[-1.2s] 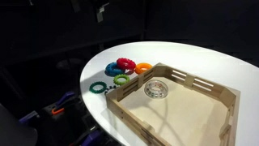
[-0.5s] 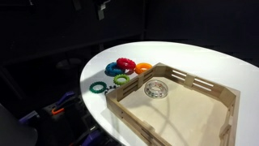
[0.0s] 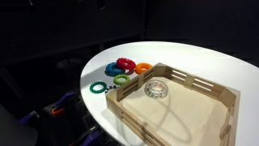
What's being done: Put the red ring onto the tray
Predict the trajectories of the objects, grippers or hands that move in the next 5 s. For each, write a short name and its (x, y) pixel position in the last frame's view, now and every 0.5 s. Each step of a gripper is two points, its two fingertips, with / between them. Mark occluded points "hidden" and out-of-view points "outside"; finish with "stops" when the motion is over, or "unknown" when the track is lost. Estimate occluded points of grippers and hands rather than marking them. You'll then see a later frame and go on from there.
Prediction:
gripper: (101, 9)/(81, 3) outside outside outside (121, 9)/(107, 2) (128, 31)/(115, 24) (127, 42)/(115, 35) (128, 45)/(116, 37) (127, 54)/(116, 47) (125, 62)/(115, 54) (122, 63)/(117, 59)

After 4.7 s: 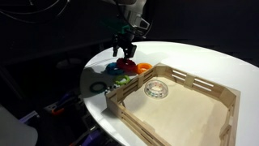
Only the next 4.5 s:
red ring: (126, 64) (125, 63) (131, 54) (138, 51) (146, 61) (153, 71) (158, 78) (157, 80) stops
gripper: (124, 64)/(115, 57) (122, 61)/(119, 58) (126, 51)/(123, 49) (139, 47)/(135, 43) (154, 52)/(150, 48) (157, 67)/(154, 62) (158, 74)/(152, 65) (155, 68)/(145, 54) (152, 48)/(137, 37) (147, 20)/(129, 14)

